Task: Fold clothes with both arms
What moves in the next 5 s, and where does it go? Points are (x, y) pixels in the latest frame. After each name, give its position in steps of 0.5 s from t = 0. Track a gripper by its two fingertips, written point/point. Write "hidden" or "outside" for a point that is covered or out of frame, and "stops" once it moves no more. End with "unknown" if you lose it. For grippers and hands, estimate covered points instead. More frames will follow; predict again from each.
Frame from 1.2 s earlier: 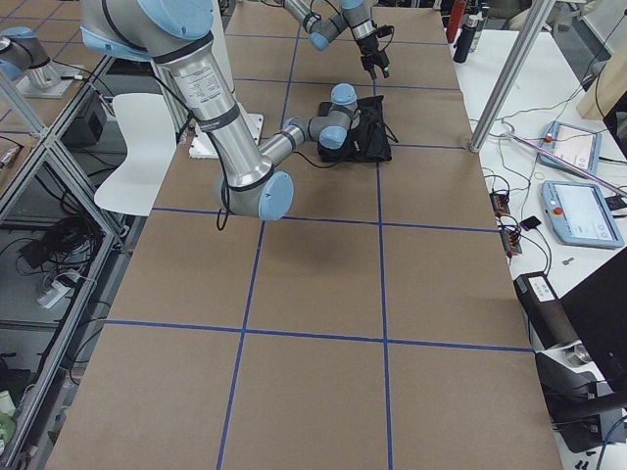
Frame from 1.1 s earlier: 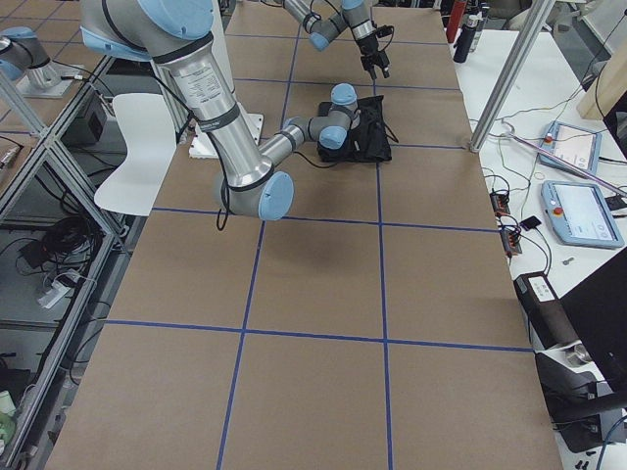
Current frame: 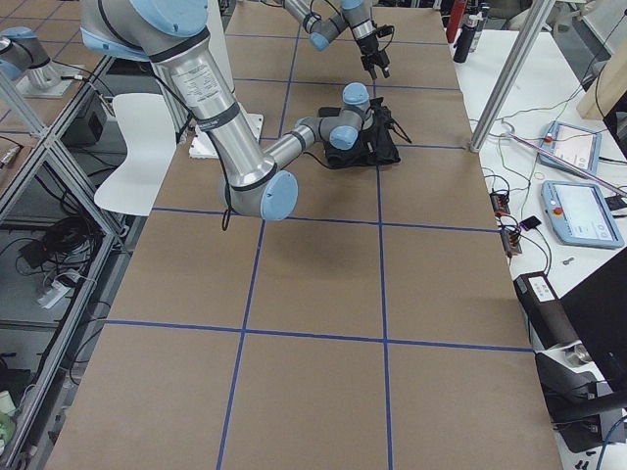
robot's left gripper: (375, 79)/(387, 78) (379, 75)/(389, 73) (389, 53)/(394, 54) (391, 23)/(390, 30) (386, 8)/(382, 17) outside/(376, 9) outside/(371, 11) outside outside outside/(351, 0) outside
robot's right gripper: (370, 152)/(370, 152) (380, 141)/(384, 154) (402, 152)/(409, 172) (399, 192)/(407, 214) (381, 230)/(387, 256) (370, 256)/(371, 284) (364, 264)/(361, 295) (358, 273)/(356, 306) (346, 276)/(346, 310) (342, 274)/(342, 308) (336, 281)/(337, 315)

